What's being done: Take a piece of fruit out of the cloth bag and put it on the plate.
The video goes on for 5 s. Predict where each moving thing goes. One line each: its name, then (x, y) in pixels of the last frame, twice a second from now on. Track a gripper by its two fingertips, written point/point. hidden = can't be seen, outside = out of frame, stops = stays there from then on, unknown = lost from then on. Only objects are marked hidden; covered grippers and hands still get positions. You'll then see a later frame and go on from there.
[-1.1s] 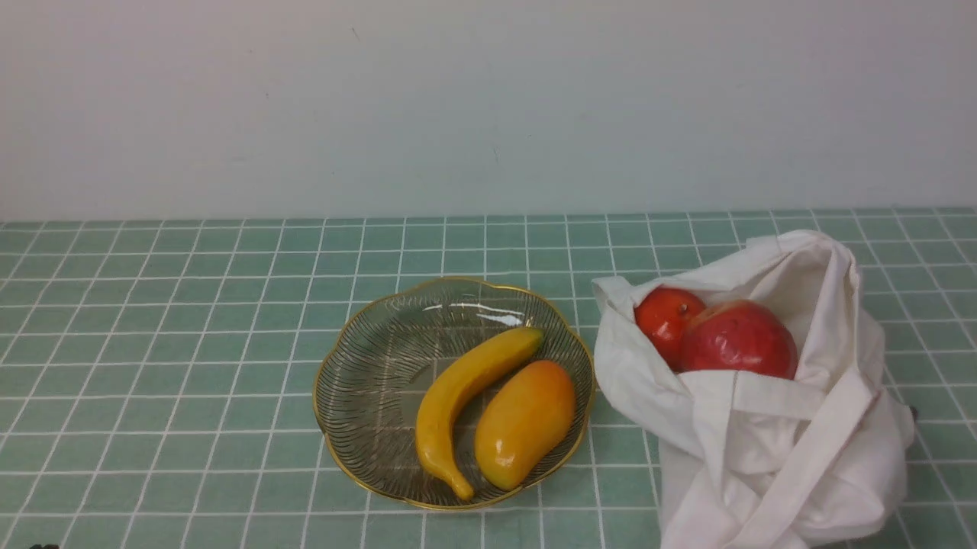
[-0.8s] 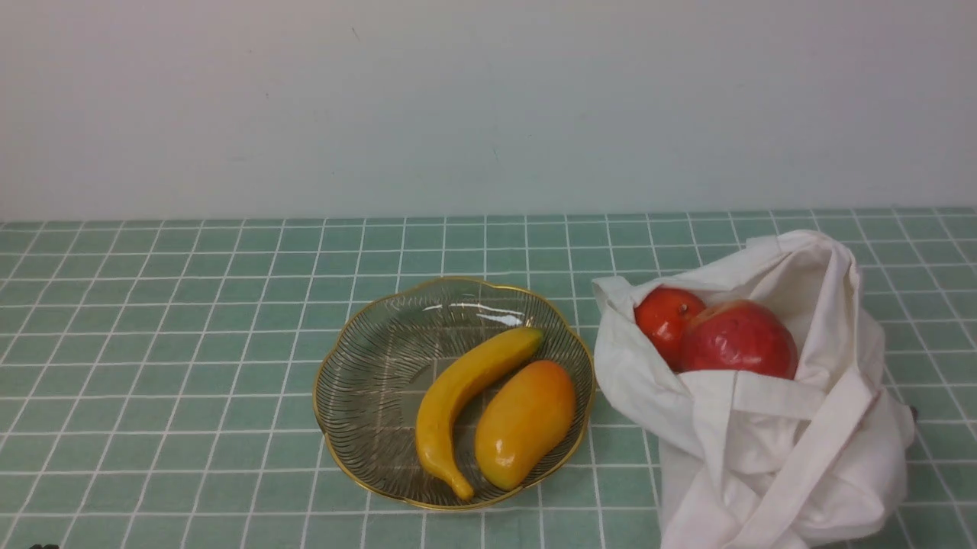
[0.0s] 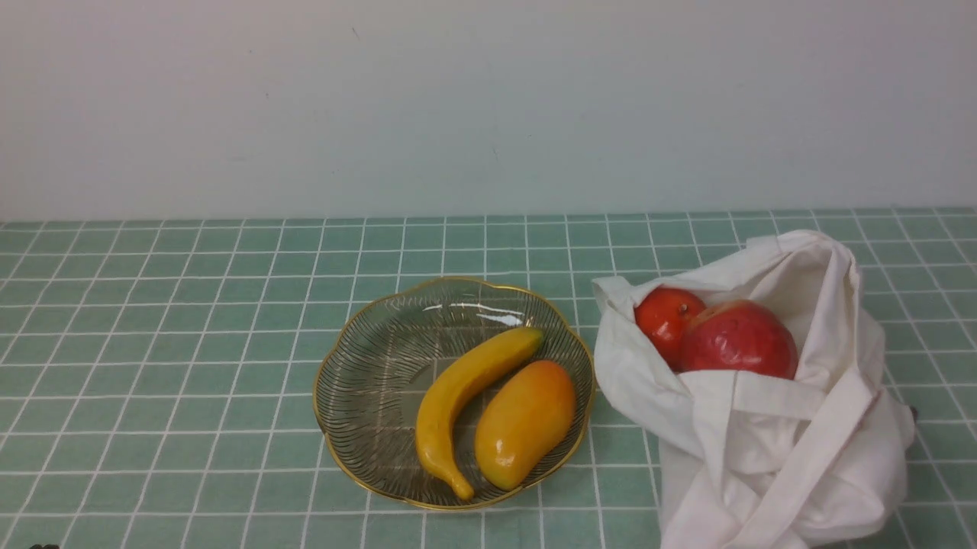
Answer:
red apple: (739, 349) (739, 349) (739, 349) (739, 349) (739, 349) (739, 349) (740, 349) (742, 349) (685, 278) (493, 300) (373, 386)
robot's right gripper: outside outside outside outside (903, 248)/(904, 248) (727, 249)/(737, 243) (697, 318)/(773, 286) (708, 352)/(778, 322) (715, 253)/(787, 225) (428, 275)/(484, 234) (354, 393)/(407, 354)

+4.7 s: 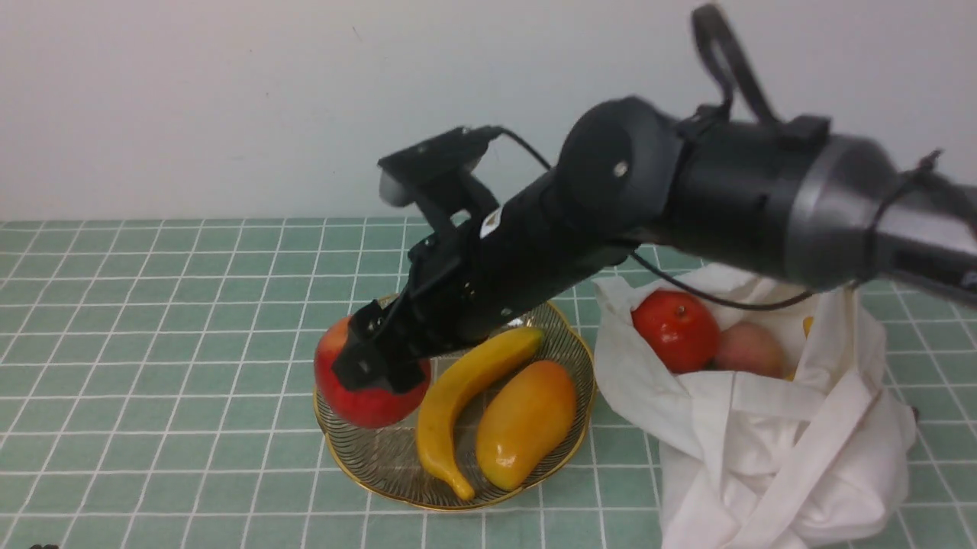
red apple: (371, 372) (375, 398) (371, 395) (366, 386) stops
robot's right gripper: (351, 368)/(407, 326) (355, 401)/(411, 359) (380, 352)/(437, 301) outside outside outside outside outside outside stops

